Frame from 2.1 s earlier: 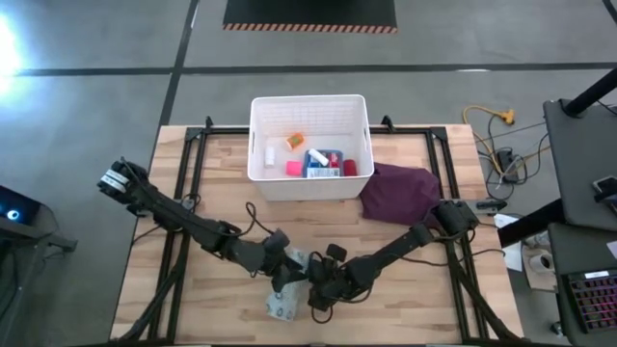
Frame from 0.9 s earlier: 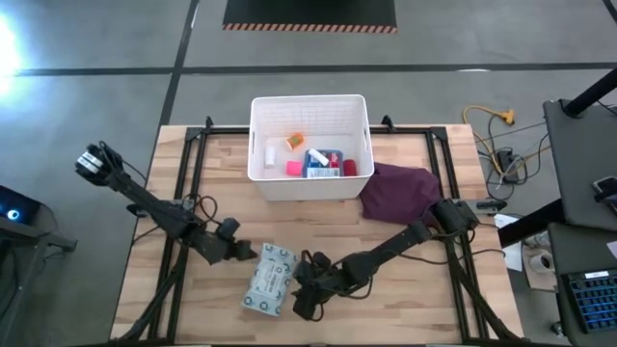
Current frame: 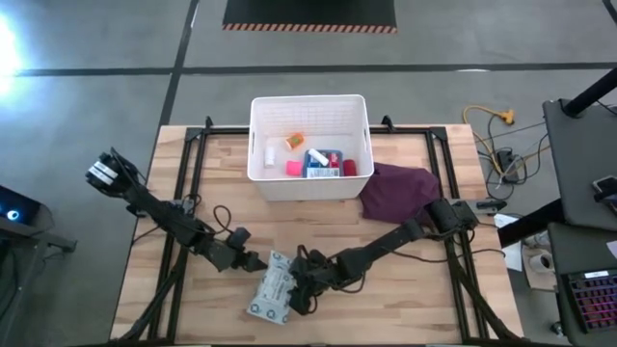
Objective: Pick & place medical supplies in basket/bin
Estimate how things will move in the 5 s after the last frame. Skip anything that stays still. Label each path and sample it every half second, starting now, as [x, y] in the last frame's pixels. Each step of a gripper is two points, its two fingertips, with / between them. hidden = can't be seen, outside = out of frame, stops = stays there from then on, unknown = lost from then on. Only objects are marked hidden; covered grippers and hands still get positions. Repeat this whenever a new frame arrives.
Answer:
patterned light blue packet: [275, 287] [276, 287] [276, 284] [273, 285] [274, 280] [275, 256] [273, 176] [284, 164] [295, 152] [299, 147] [299, 147]
robot's left gripper: [257, 264]/[267, 267] [266, 266]/[274, 267] [271, 261]/[277, 261] [274, 274]/[282, 277] [276, 277]/[281, 281] [278, 255]/[280, 259] [269, 150]/[276, 155] [282, 117]/[294, 120] [265, 121]/[276, 127] [248, 155]/[250, 166] [244, 183]/[236, 195]
robot's right gripper: [289, 292]/[295, 279] [290, 291]/[296, 279] [292, 289]/[298, 276] [292, 288]/[297, 276] [297, 294]/[303, 282] [321, 275]/[328, 264] [340, 265]/[349, 256] [338, 267]/[347, 258] [333, 264]/[342, 255] [330, 247]/[336, 234] [339, 211]/[333, 202]

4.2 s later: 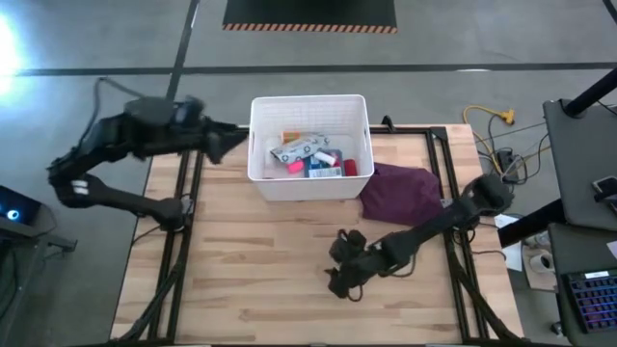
robot's left gripper: [241, 128]/[250, 136] [253, 178]/[246, 193] [232, 183]/[223, 195] [224, 193]/[215, 208] [230, 191]/[222, 207] [230, 191]/[224, 206] [235, 195]/[232, 212] [233, 185]/[231, 202] [237, 188]/[235, 204] [245, 192]/[244, 208] [246, 193]/[246, 207]
robot's right gripper: [324, 270]/[331, 258] [328, 248]/[325, 234] [348, 220]/[340, 208] [386, 207]/[380, 196] [391, 191]/[387, 181] [390, 196]/[386, 184] [380, 211]/[378, 198] [390, 209]/[386, 196] [395, 199]/[393, 186] stops

